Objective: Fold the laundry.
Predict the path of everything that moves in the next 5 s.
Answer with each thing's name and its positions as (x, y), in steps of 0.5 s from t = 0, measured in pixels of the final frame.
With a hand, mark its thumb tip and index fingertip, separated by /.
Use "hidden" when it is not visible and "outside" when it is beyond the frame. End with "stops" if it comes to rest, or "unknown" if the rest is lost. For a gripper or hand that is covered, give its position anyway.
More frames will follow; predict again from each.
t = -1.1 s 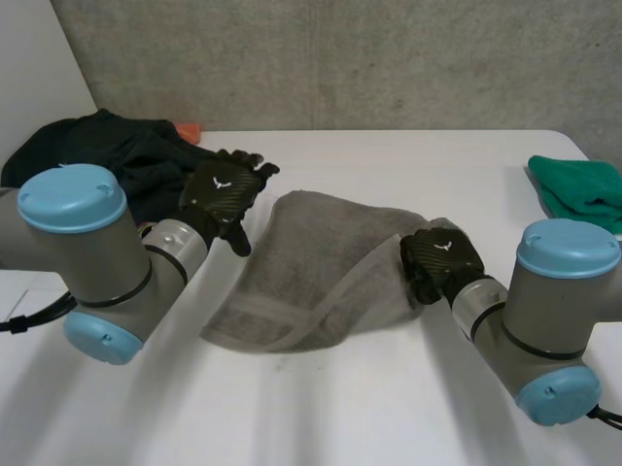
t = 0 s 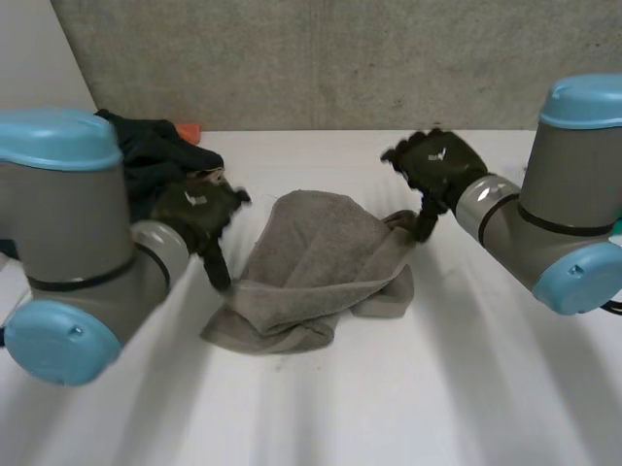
grey towel: (317, 273) (317, 273) (315, 210) (328, 267) (327, 249) (325, 230) (324, 216) (324, 218) (328, 235) (355, 261) (354, 82)
left robot hand: (224, 286)/(247, 200) (235, 313)/(258, 269) (191, 146)/(207, 118) (179, 212)/(191, 193) (170, 205)/(183, 188) (162, 198)/(175, 183) (155, 193)/(168, 179) (152, 194)/(165, 179) (145, 231)/(163, 213) (148, 365)/(179, 340) outside
right robot hand: (421, 238)/(385, 158) (428, 255)/(388, 217) (478, 149)/(458, 120) (440, 255)/(420, 235) (444, 255)/(420, 222) (448, 254)/(421, 209) (446, 252)/(414, 201) (432, 242)/(393, 208) (471, 244)/(447, 224) (558, 343)/(526, 323) outside

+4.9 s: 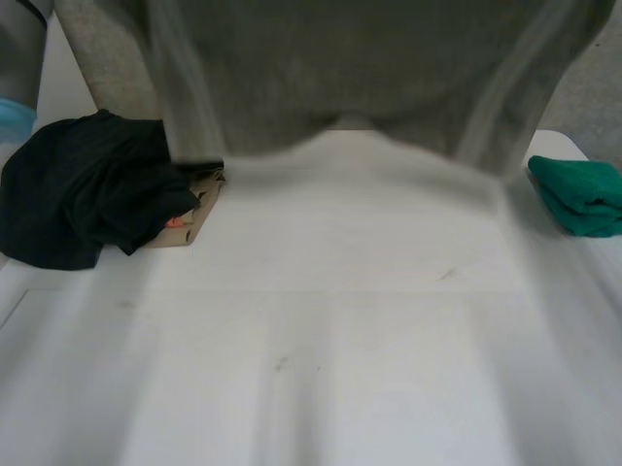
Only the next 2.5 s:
grey towel: (355, 60) (352, 167) (363, 256) (355, 262) (353, 258) (350, 256)
left robot hand: outside (171, 183)/(186, 167) (165, 332)/(193, 309) (171, 266)/(191, 245) (179, 247)/(195, 227) (172, 256)/(189, 236)
right robot hand: outside (545, 171)/(533, 153) (591, 299)/(564, 262) (548, 305)/(518, 255) (522, 331)/(495, 282) (537, 311)/(521, 292)

